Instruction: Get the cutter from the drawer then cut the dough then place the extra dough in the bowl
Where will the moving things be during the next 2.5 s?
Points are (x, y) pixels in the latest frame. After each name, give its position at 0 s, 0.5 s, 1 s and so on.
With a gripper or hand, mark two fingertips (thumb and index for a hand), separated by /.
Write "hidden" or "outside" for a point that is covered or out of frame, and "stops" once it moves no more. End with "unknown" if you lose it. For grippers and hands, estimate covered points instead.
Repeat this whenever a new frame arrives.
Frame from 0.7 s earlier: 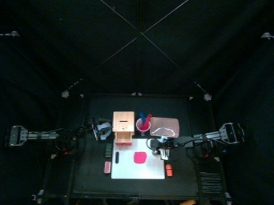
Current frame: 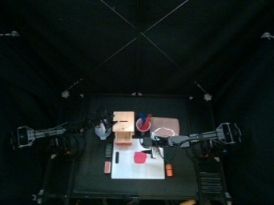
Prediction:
left gripper: (104, 133)/(106, 131) (106, 127)/(108, 126) (111, 122)/(114, 121) (117, 118)/(120, 118) (119, 117)/(122, 116) (119, 117)/(123, 116)
right gripper: (153, 158)/(156, 158) (141, 159)/(144, 159) (135, 161)/(139, 161) (132, 162)/(135, 162) (130, 161)/(133, 161) (129, 159)/(133, 159)
hand on the left: outside outside (87, 203)/(93, 195) (90, 202)/(97, 193) (92, 200)/(101, 191) (93, 200)/(101, 191)

